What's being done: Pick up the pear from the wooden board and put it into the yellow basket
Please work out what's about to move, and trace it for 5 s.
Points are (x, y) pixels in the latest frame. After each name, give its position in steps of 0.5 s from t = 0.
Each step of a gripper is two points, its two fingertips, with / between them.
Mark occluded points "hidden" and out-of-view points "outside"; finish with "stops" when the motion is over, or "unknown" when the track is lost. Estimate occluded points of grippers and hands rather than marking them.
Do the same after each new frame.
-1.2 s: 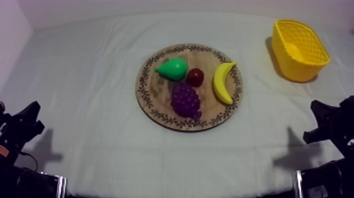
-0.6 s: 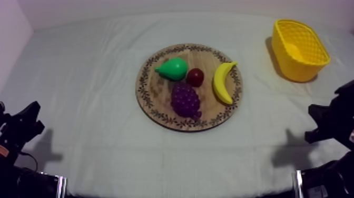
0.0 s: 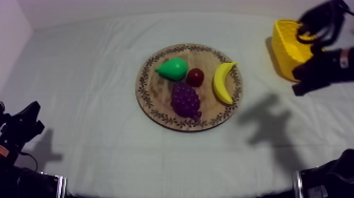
green toy pear: (173, 69) (173, 69) (173, 69) (173, 69) (174, 69) (176, 62) (206, 38) (244, 11) (297, 19) (307, 45) (296, 53)
robot's right gripper: (296, 70)/(296, 69) (221, 49)/(221, 49) (178, 51)/(182, 44) (175, 67)/(187, 41) (167, 81)/(178, 54) (166, 75)/(175, 55) (176, 51)/(187, 30) (227, 14)/(247, 3) (292, 13)/(311, 13) (298, 37)/(316, 38) (293, 41)/(318, 42)

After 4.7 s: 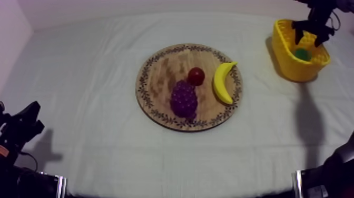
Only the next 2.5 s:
green toy pear: (301, 56) (293, 52) (287, 49) stops
robot's right gripper: (294, 41)/(316, 42) (293, 36)/(318, 36) (297, 15)/(324, 15) (321, 21)/(329, 22) (326, 56)/(327, 56) (317, 102)/(317, 102)

